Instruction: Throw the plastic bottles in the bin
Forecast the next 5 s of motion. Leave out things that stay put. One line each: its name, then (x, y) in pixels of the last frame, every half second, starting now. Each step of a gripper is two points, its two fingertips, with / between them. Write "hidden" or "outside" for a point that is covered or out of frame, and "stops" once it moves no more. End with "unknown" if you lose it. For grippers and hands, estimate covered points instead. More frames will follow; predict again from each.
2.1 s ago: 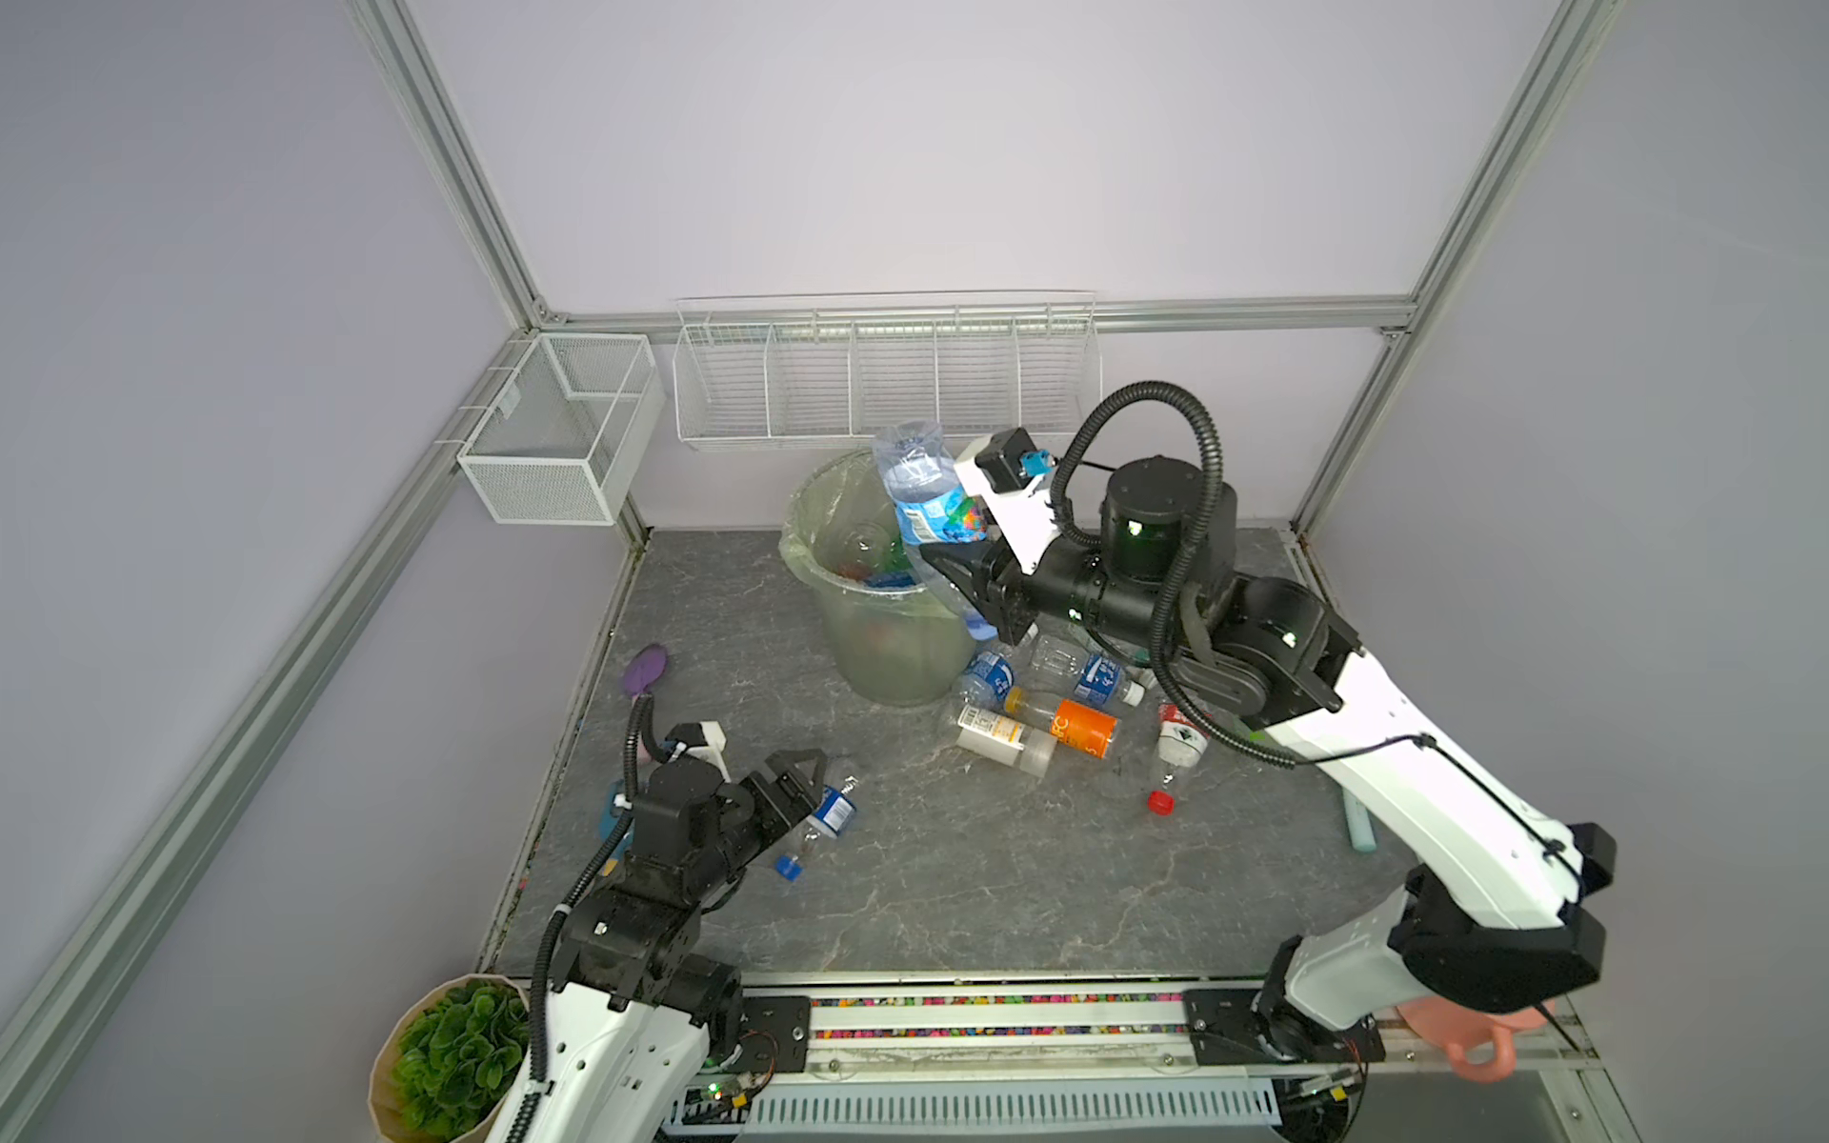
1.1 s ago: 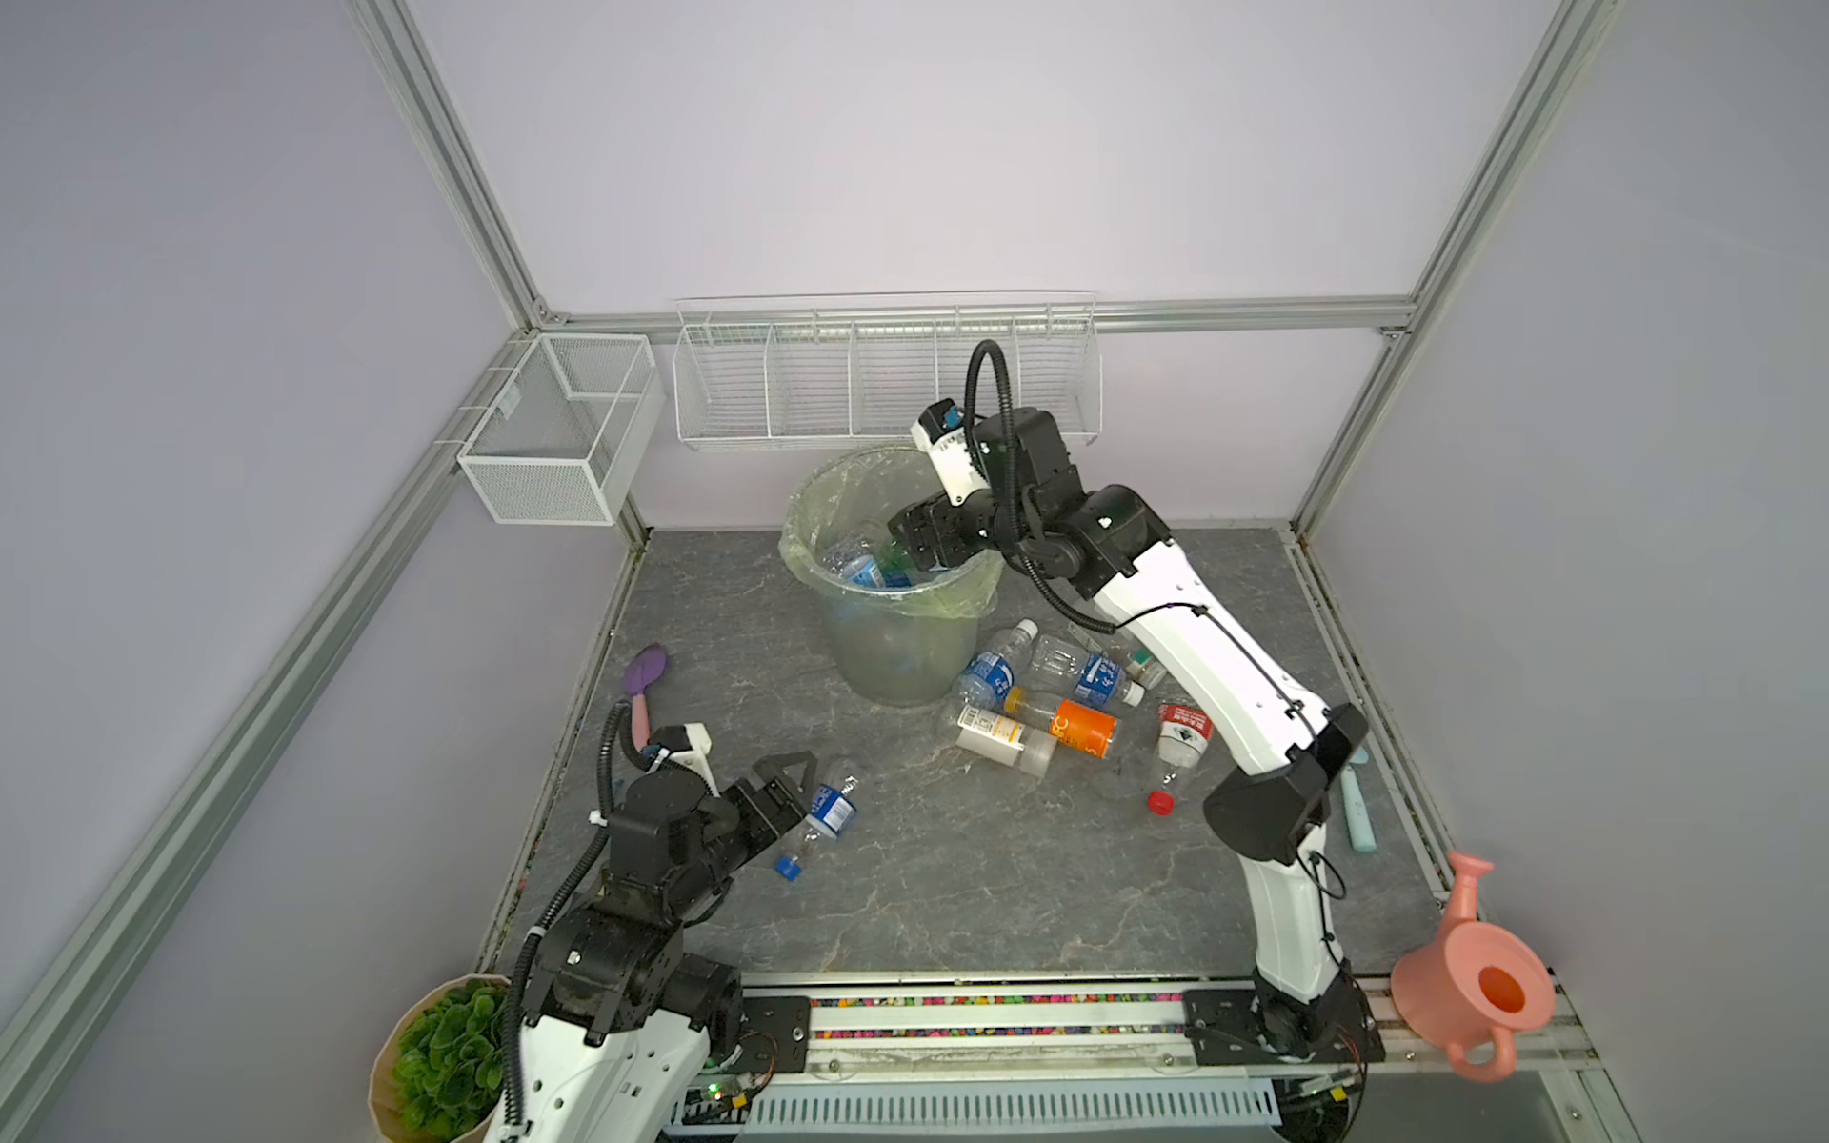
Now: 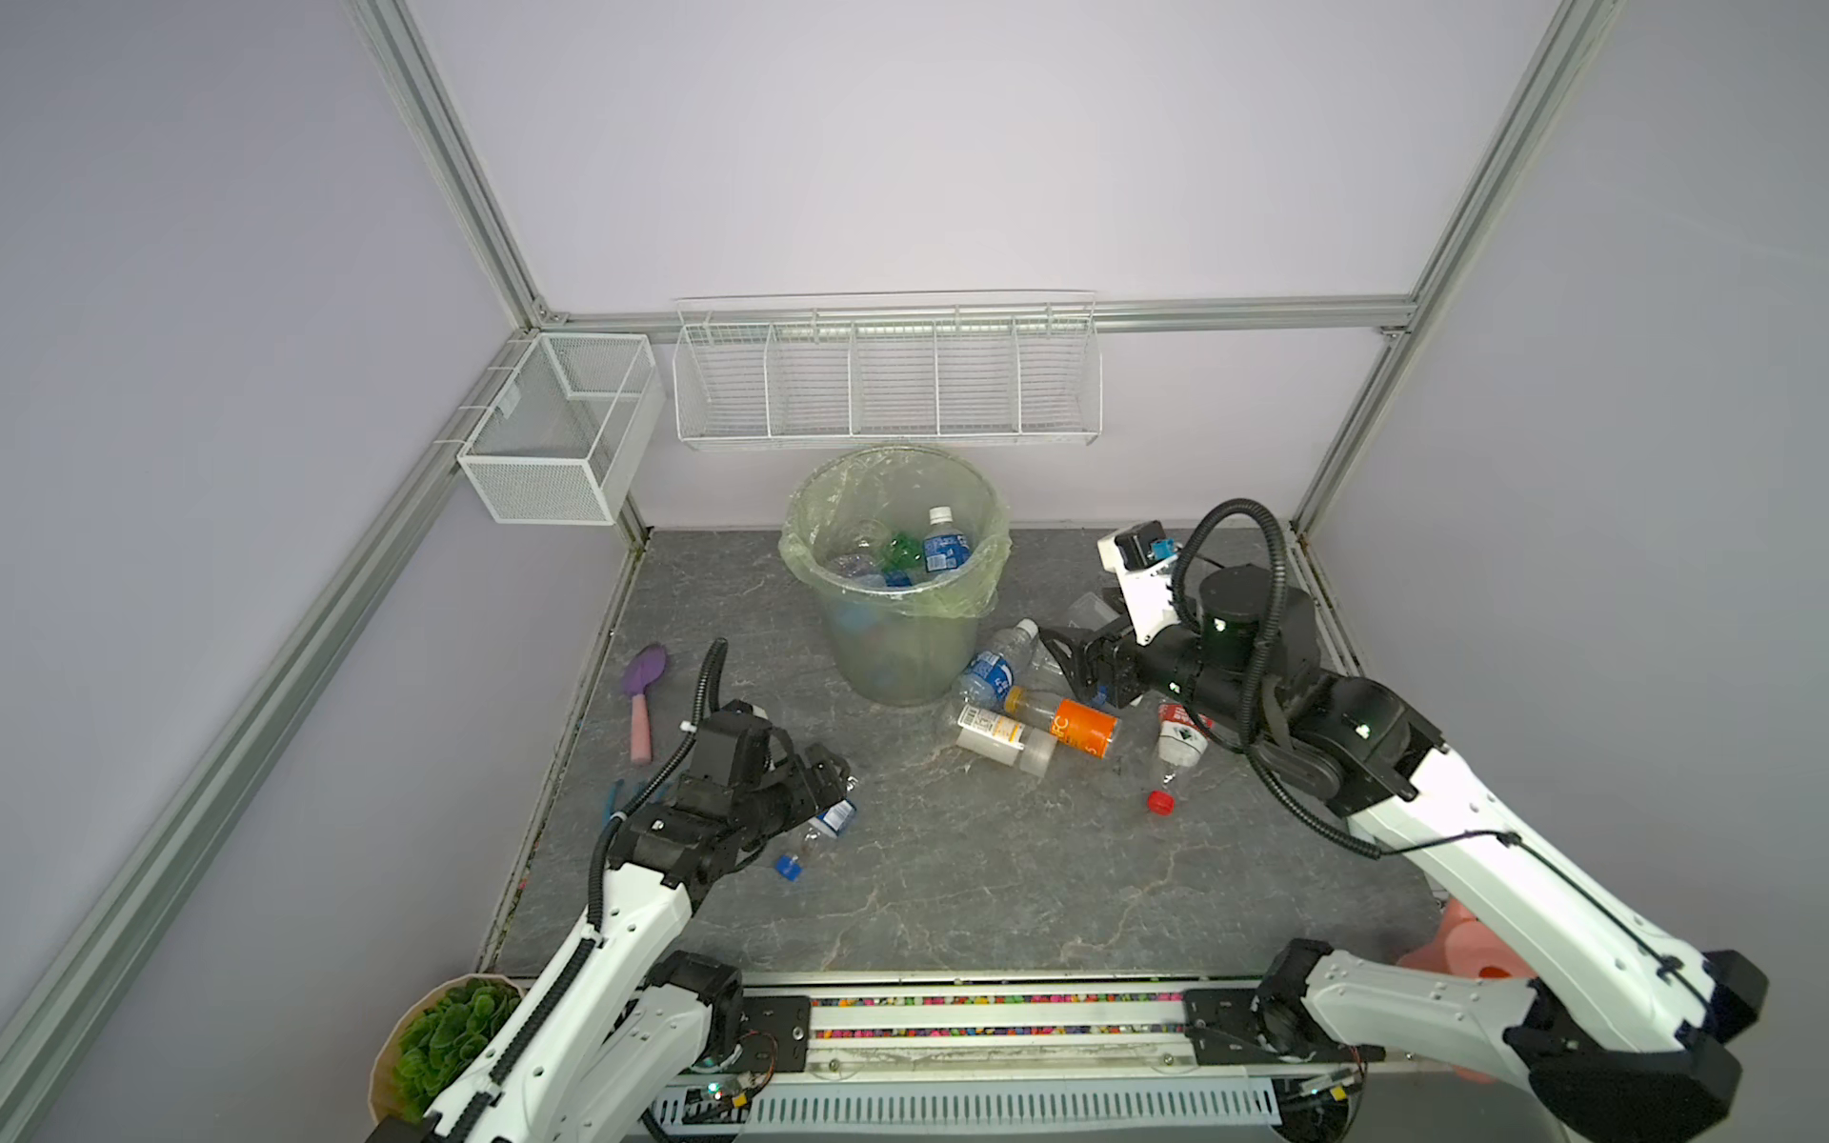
bottle with cream label: (997, 737) (997, 737) (997, 737) (997, 737) (997, 741) (997, 746) (1000, 751) (1019, 722) (1044, 673) (1068, 625) (1064, 567)
robot's left gripper: (786, 804)/(846, 769) (800, 802)/(861, 772) (794, 792)/(855, 763) (793, 779)/(852, 752) (796, 777)/(854, 751) (798, 778)/(855, 752) (797, 778)/(854, 753) (796, 776)/(852, 751) (810, 776)/(865, 753) (853, 786)/(914, 772) (869, 783)/(933, 773)
robot's right gripper: (1042, 632)/(1103, 597) (1045, 690)/(1104, 657) (1009, 743)/(1059, 708) (990, 742)/(1030, 713) (985, 757)/(1021, 729) (980, 770)/(1010, 746) (983, 771)/(1012, 751) (1012, 741)/(1045, 722) (1059, 676)/(1096, 653) (1057, 658)/(1091, 630) (1059, 621)/(1095, 591)

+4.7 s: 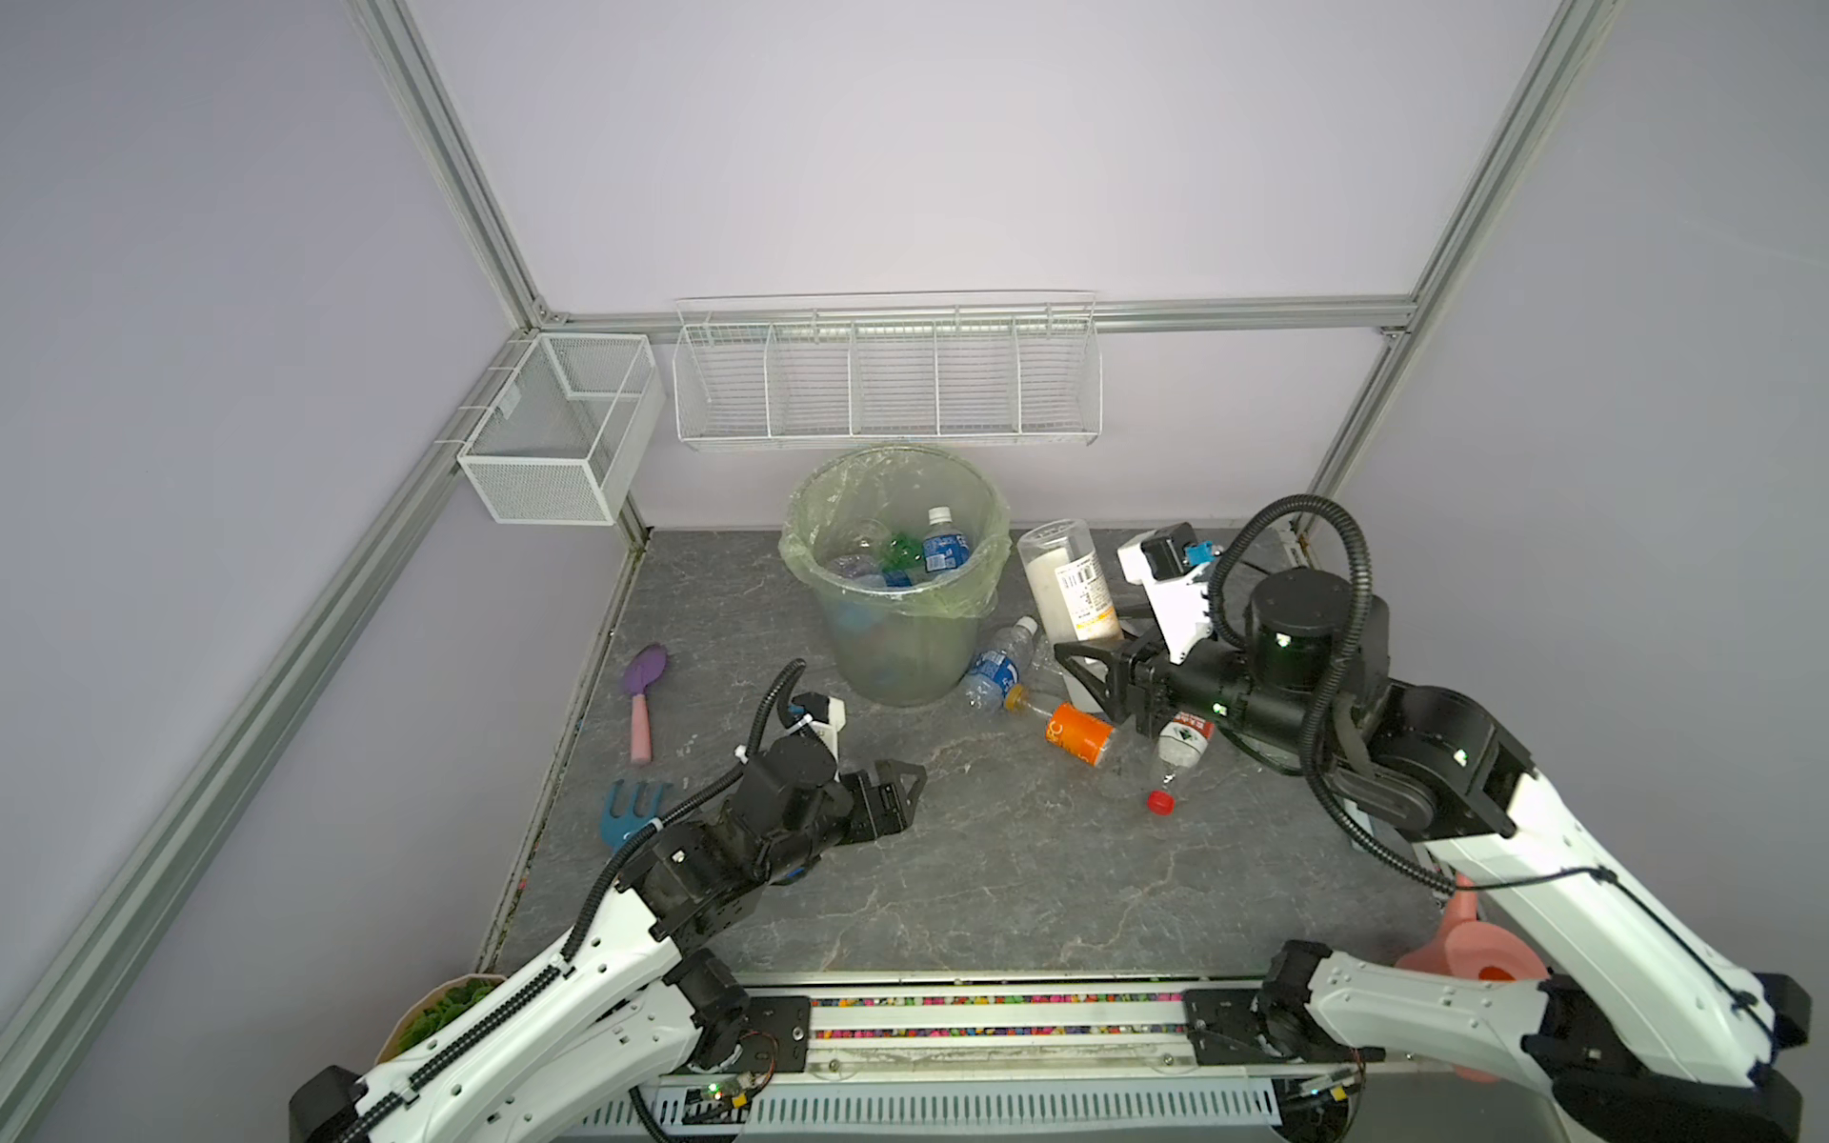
bottle with cream label: (1077, 606) (1055, 540) (1011, 467) (976, 437) (934, 434) (900, 537) stops
robot's right gripper: (1058, 649)/(1093, 621) (1039, 591)/(1076, 560) (993, 498)/(1034, 466) (942, 480)/(984, 448) (922, 481)/(964, 450) (906, 532)/(961, 498) (970, 495)/(1037, 455) (1066, 537)/(1136, 514) (1212, 609)/(1280, 628) (1260, 668)/(1322, 707) (1220, 648)/(1277, 677)

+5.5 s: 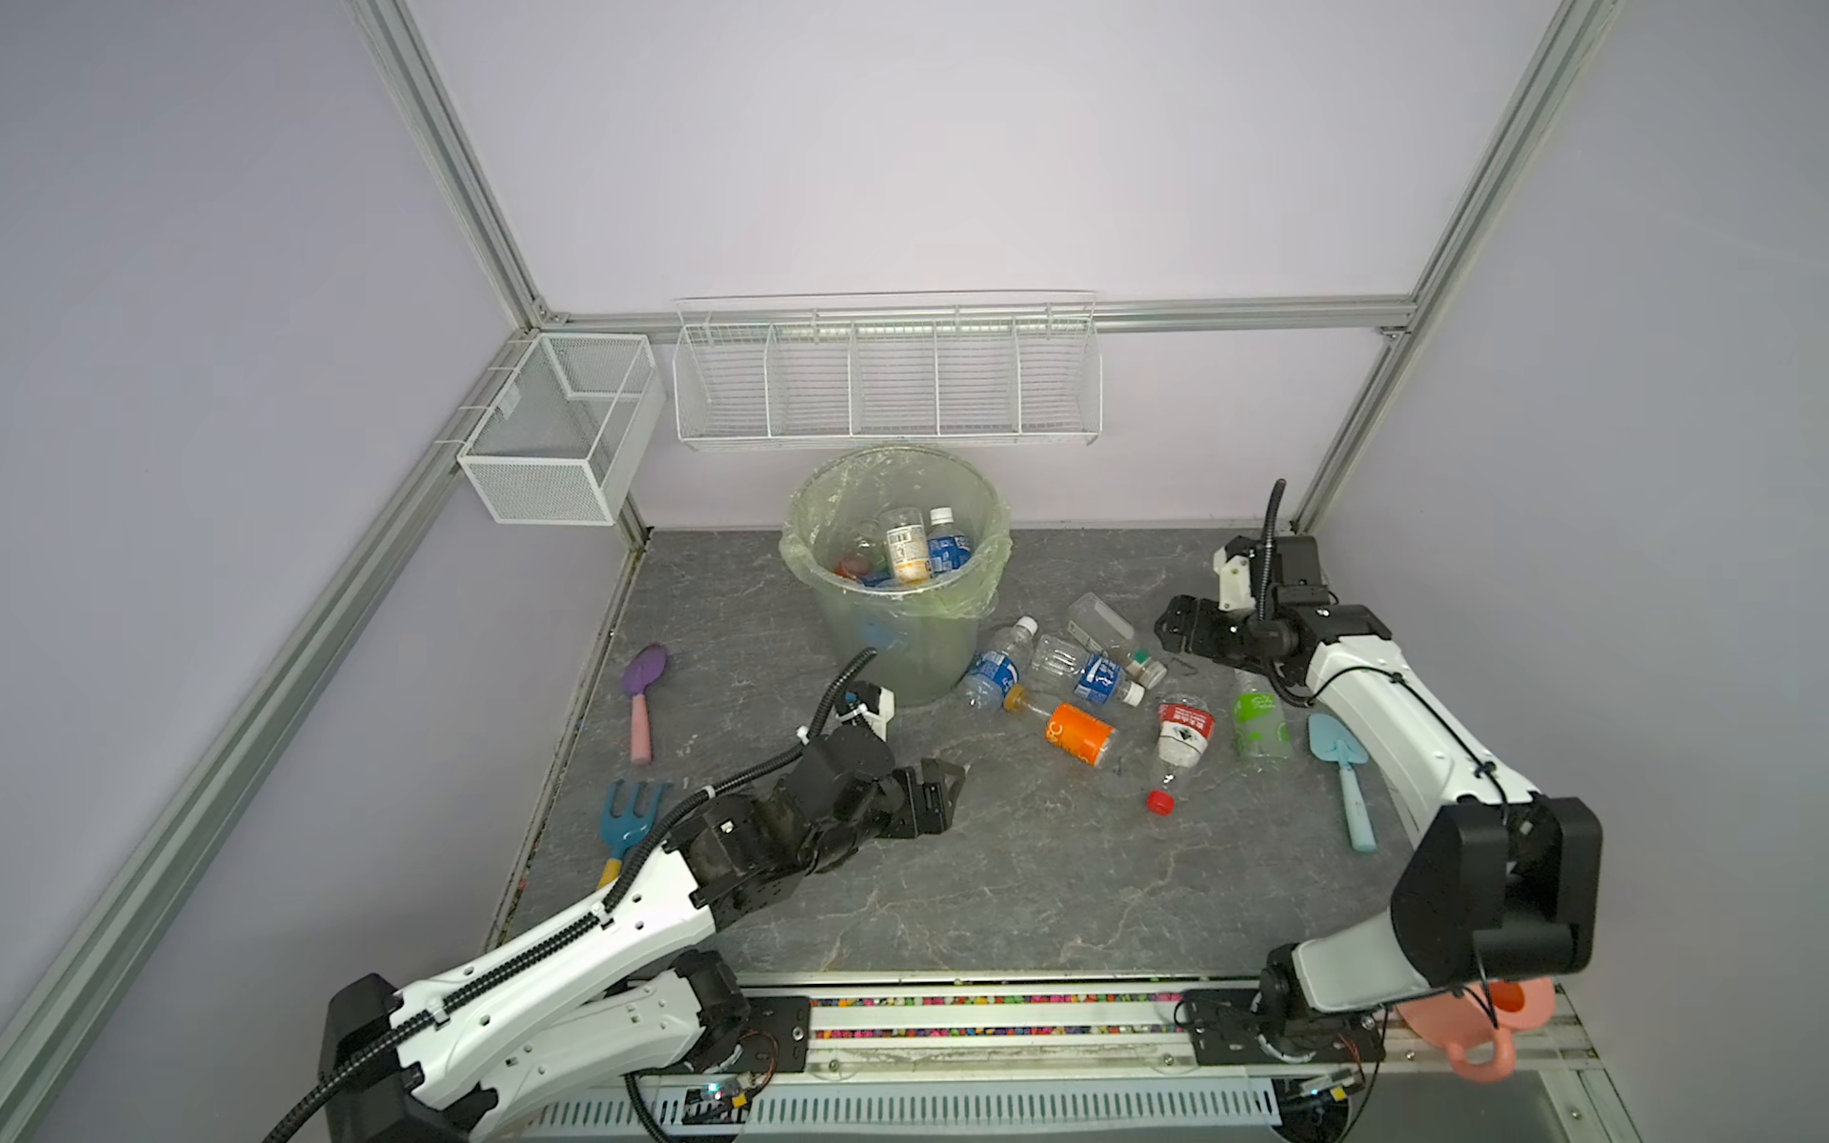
clear square bottle: (1115, 637) (1115, 637) (1115, 637) (1115, 637) (1114, 637) (1112, 634) (1135, 584) (1158, 528) (1159, 483) (1099, 438) (988, 434)
robot's left gripper: (891, 777)/(960, 776) (890, 776)/(961, 777) (903, 768)/(971, 778) (907, 761)/(973, 777) (902, 764)/(967, 780) (853, 763)/(920, 776) (794, 778)/(868, 773) (793, 783)/(868, 774) (806, 785)/(880, 776) (814, 803)/(885, 794) (808, 811)/(877, 800)
robot's right gripper: (1156, 627)/(1213, 641) (1104, 601)/(1156, 605) (1082, 627)/(1134, 623) (1078, 637)/(1128, 632) (1085, 647)/(1135, 642) (1096, 648)/(1131, 645) (1117, 590)/(1155, 587) (1137, 540)/(1182, 534) (1133, 507)/(1179, 493) (1087, 469)/(1134, 447) (963, 419)/(1010, 398)

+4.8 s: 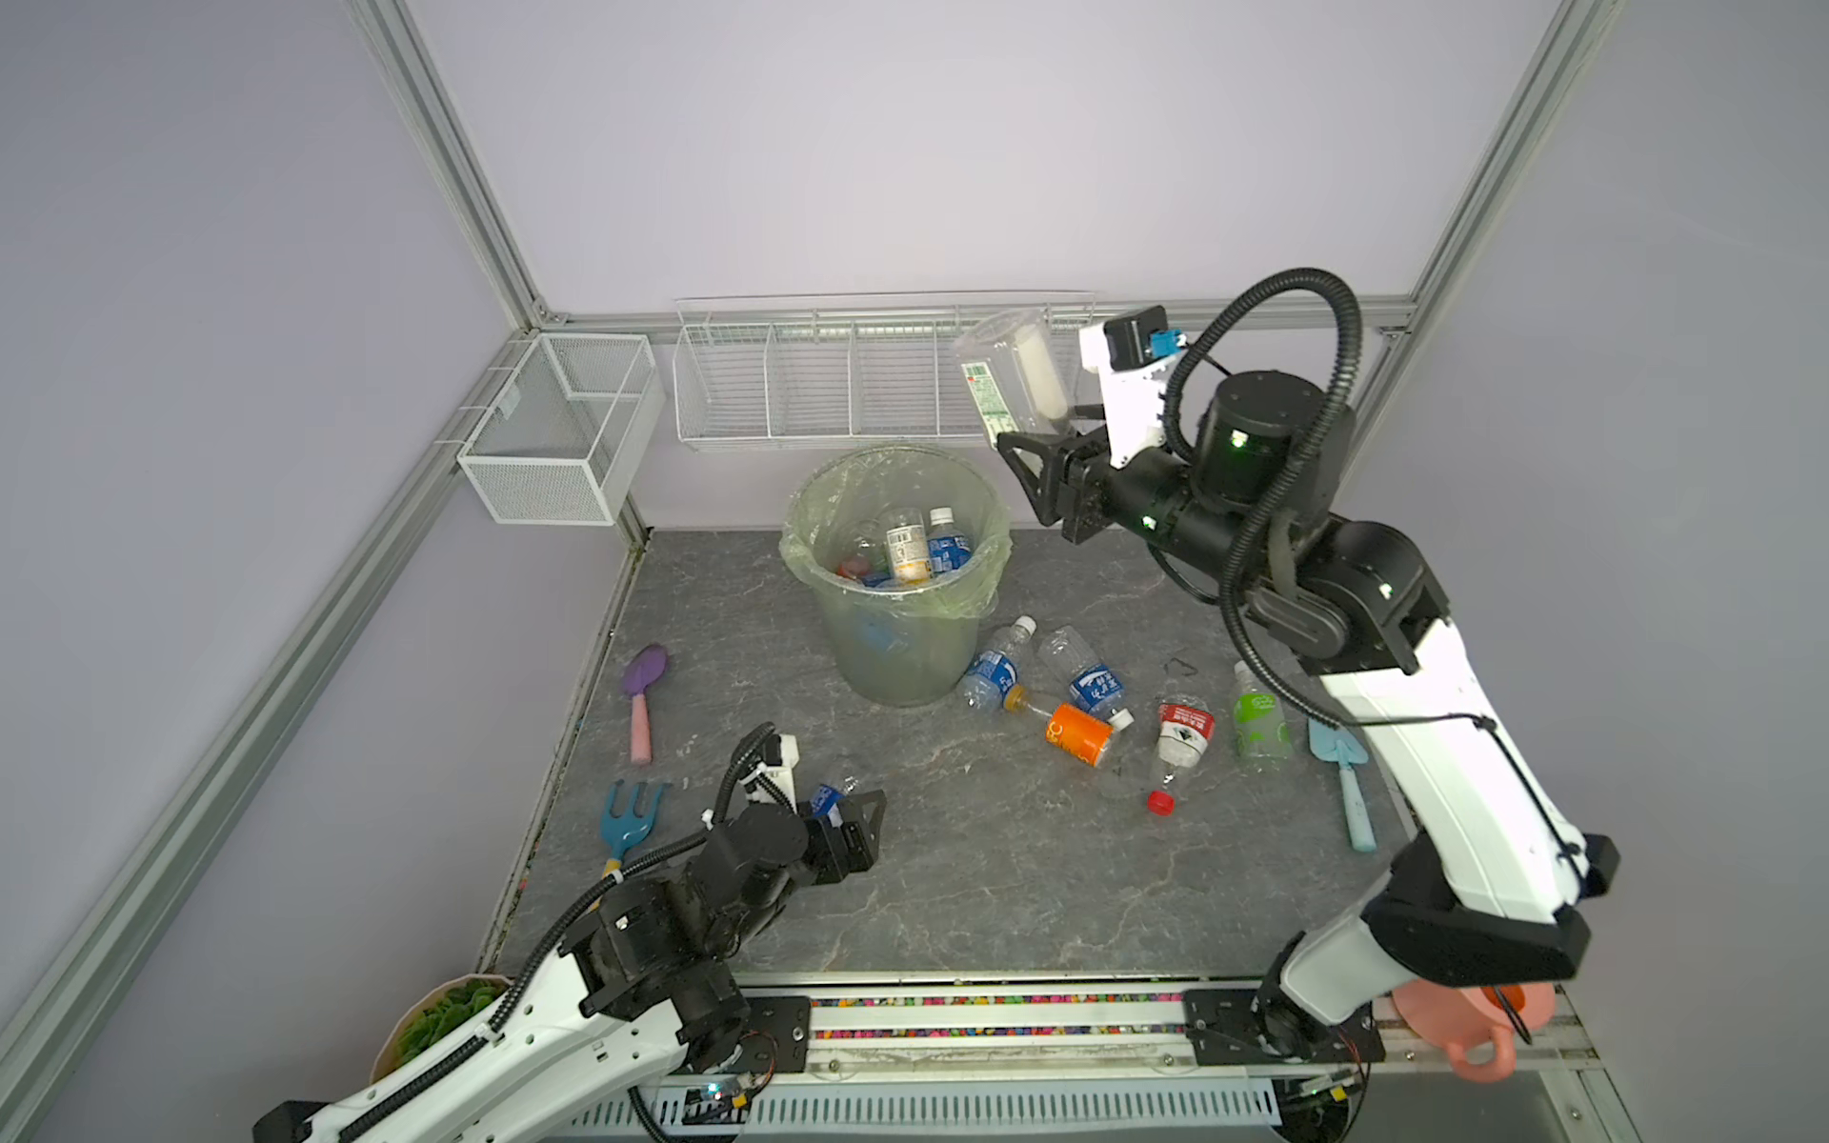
clear square bottle: (1026, 400) (912, 502) (864, 548) stops
small bottle with blue cap: (820, 823) (820, 823) (820, 823) (820, 823) (821, 823) (827, 824) (844, 831) (852, 826) (842, 782) (825, 717) (828, 610)
robot's left gripper: (812, 809)/(882, 799) (797, 818)/(863, 805) (790, 823)/(859, 808) (794, 824)/(869, 805) (809, 811)/(879, 788) (811, 821)/(880, 801) (833, 828)/(885, 812) (843, 823)/(873, 814) (831, 778)/(860, 769) (813, 715)/(842, 706) (809, 602)/(840, 597)
robot's right gripper: (1003, 439)/(1050, 416) (905, 468)/(968, 443) (949, 474)/(1017, 447) (1035, 579)/(1102, 546) (1082, 702)/(1145, 675) (1118, 724)/(1183, 703) (1123, 733)/(1190, 714) (1135, 735)/(1202, 718) (1138, 739)/(1205, 725) (1144, 749)/(1211, 737) (1158, 756)/(1225, 745)

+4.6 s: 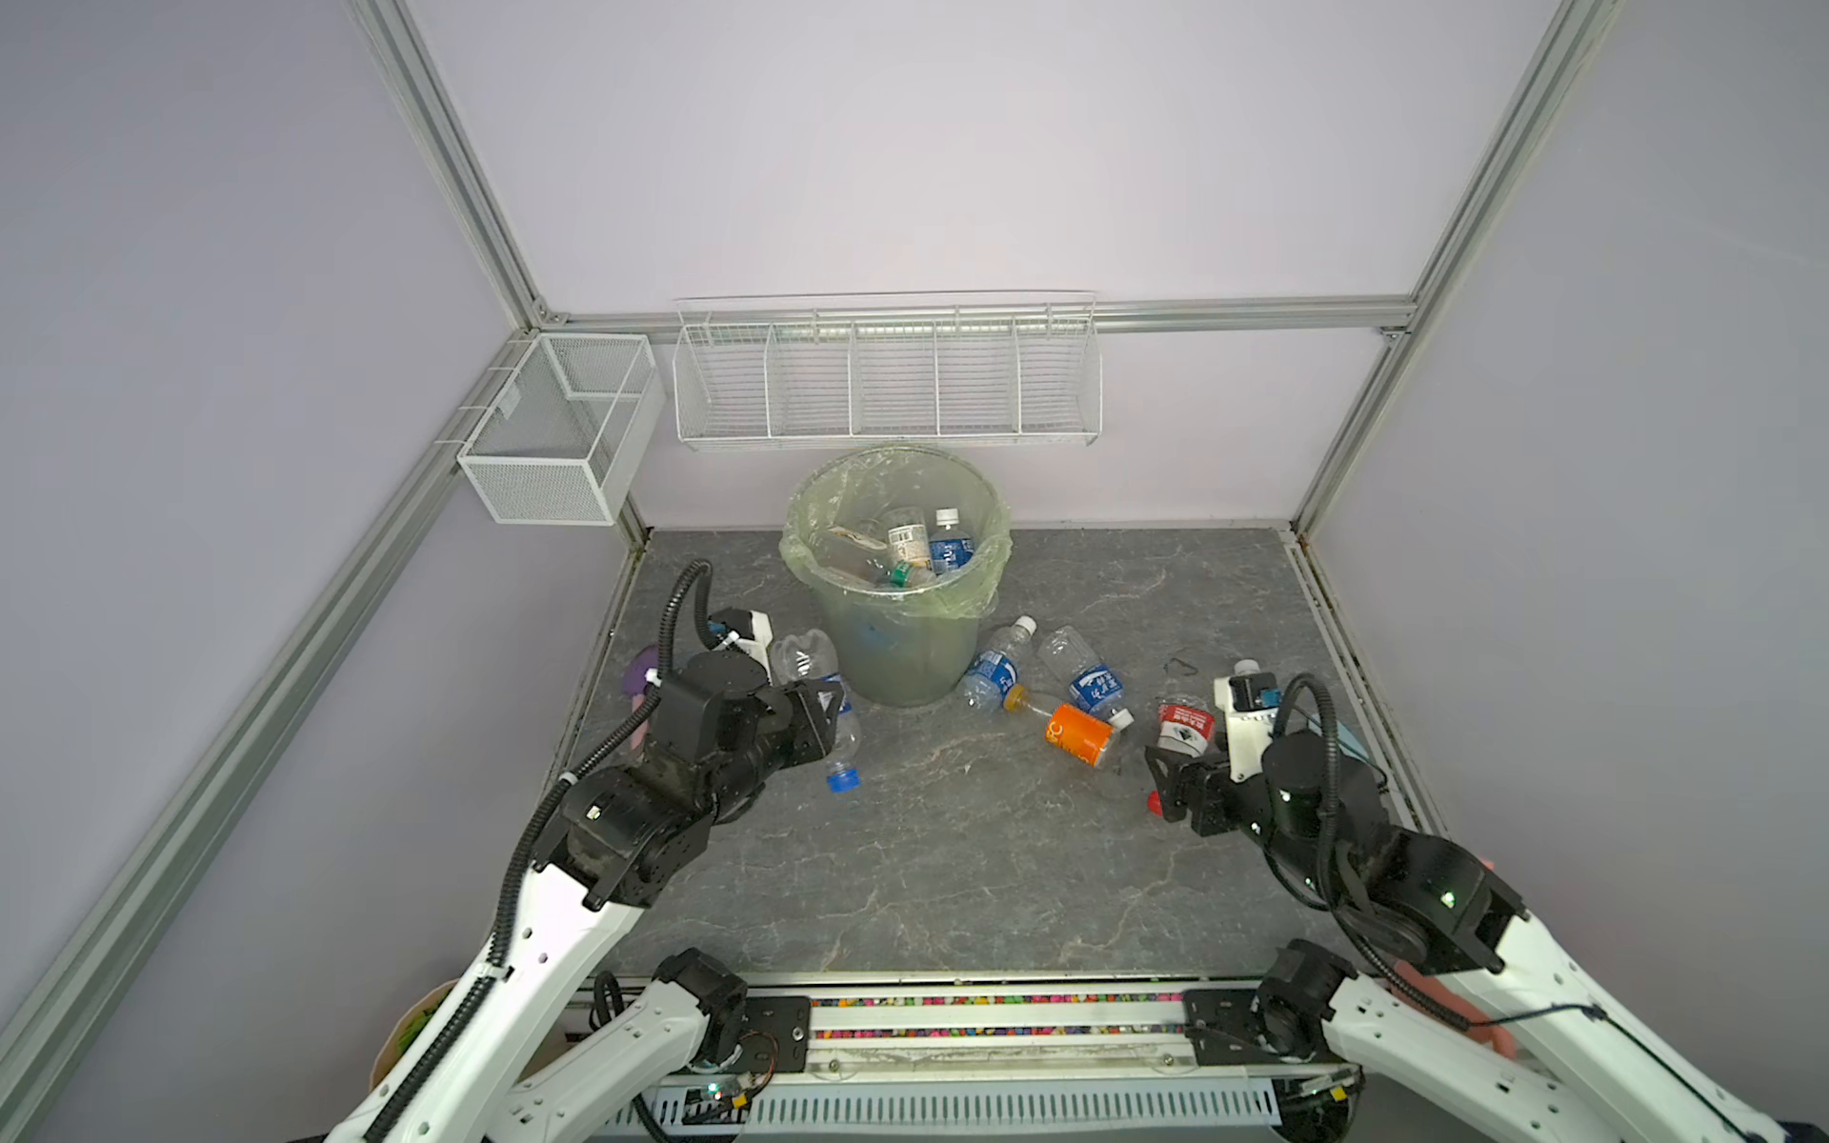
small bottle with blue cap: (820, 703) (830, 587) (855, 506) (890, 493) (925, 511) (942, 529) (952, 543) stops
robot's left gripper: (808, 699)/(837, 690) (812, 578)/(844, 573) (837, 495)/(870, 491) (868, 436)/(902, 431) (905, 419)/(937, 415) (869, 445)/(952, 437) (839, 426)/(936, 425) (825, 521)/(917, 526) (813, 671)/(893, 672) (819, 766)/(884, 756) (817, 792)/(877, 779)
robot's right gripper: (1148, 750)/(1215, 738) (1159, 757)/(1226, 747) (1155, 773)/(1220, 765) (1164, 791)/(1227, 787) (1170, 794)/(1232, 791) (1181, 803)/(1243, 802) (1178, 802)/(1241, 803) (1171, 788)/(1242, 792) (1176, 722)/(1245, 735) (1225, 696)/(1293, 722) (1250, 699)/(1313, 731)

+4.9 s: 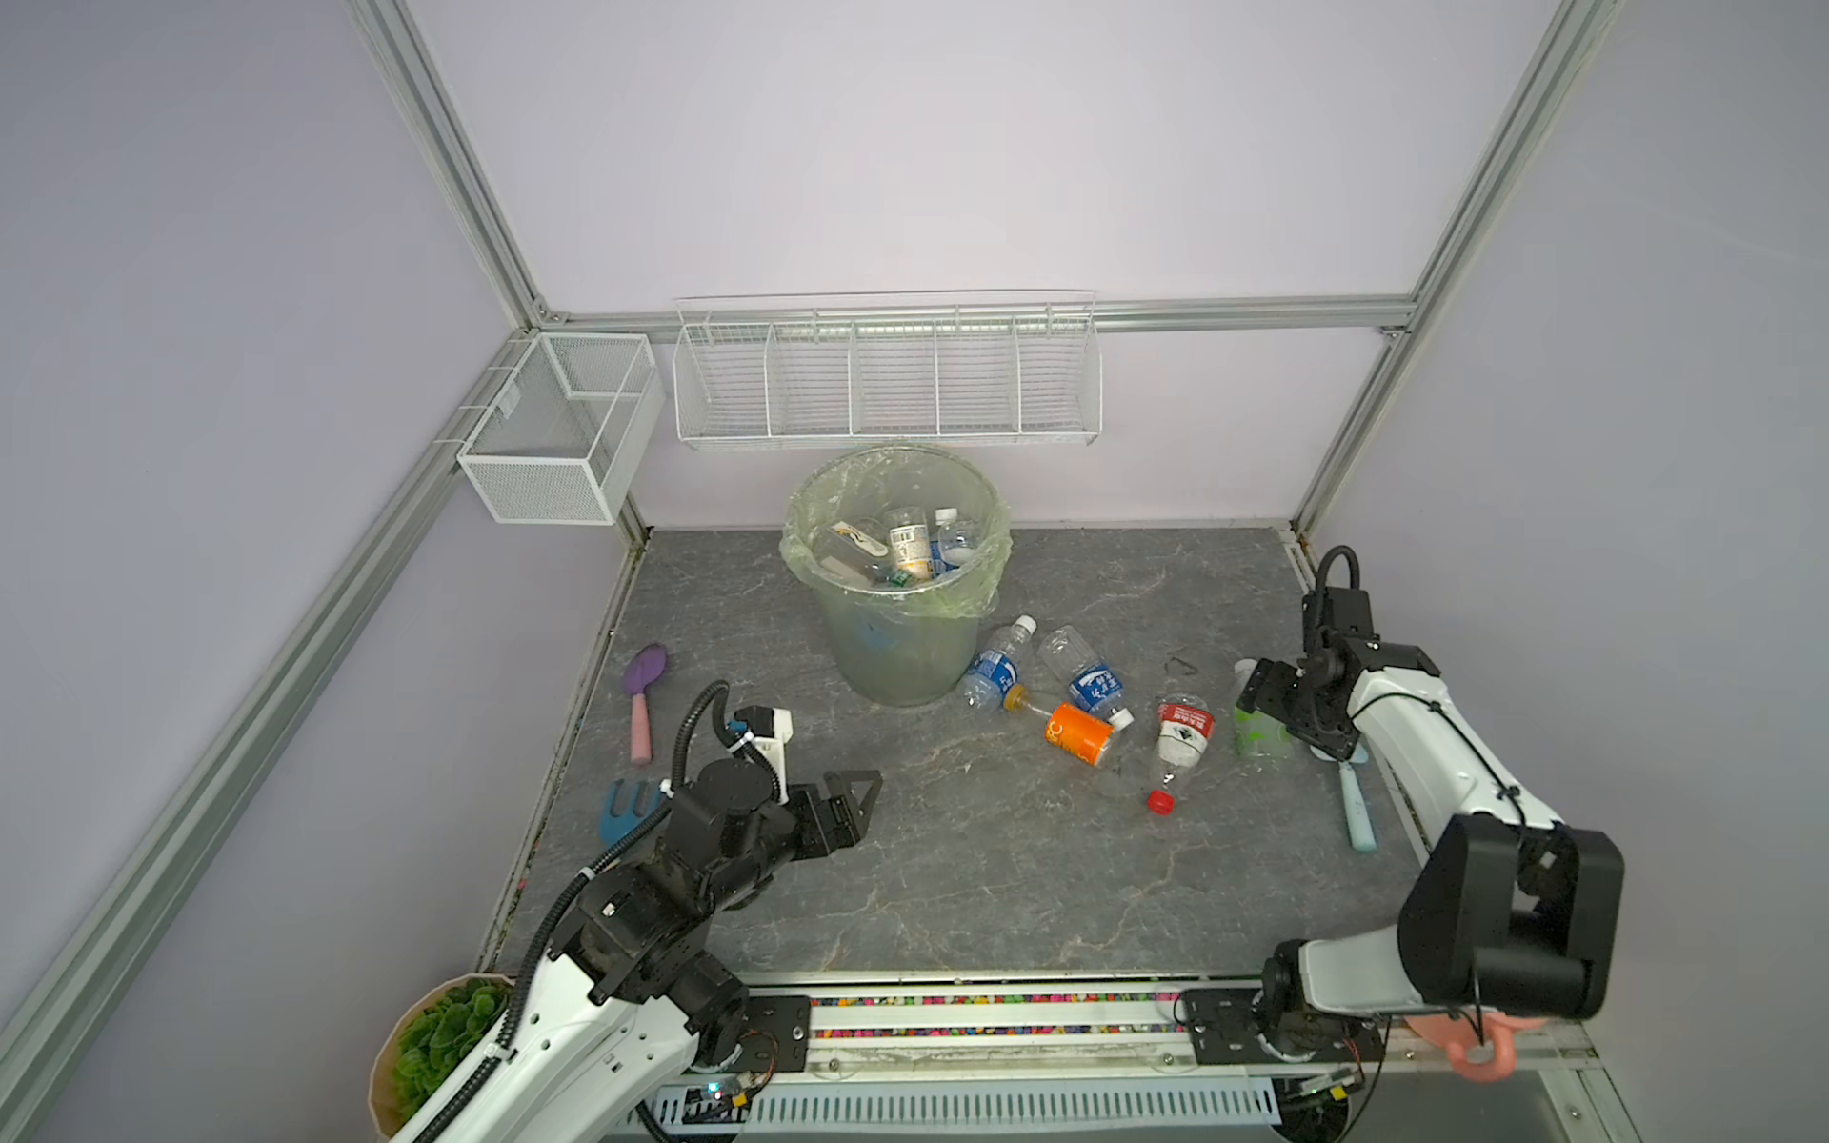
bottle with green label: (1257, 714) (1248, 713) (1238, 709) (1229, 706) (1238, 672) (1211, 616) (1134, 573) (1052, 525) (971, 475) (906, 451) (909, 537)
bottle with red label and cap: (1178, 746) (1176, 749) (1172, 752) (1163, 752) (1158, 752) (1146, 752) stops
robot's right gripper: (1251, 704)/(1315, 737) (1231, 698)/(1296, 725) (1208, 702)/(1258, 718) (1211, 704)/(1242, 713) (1219, 675)/(1250, 684) (1190, 621)/(1224, 625) (1123, 582)/(1157, 576) (999, 541)/(1034, 523) (908, 473)/(951, 448) (887, 471)/(950, 444) (905, 481)/(975, 447)

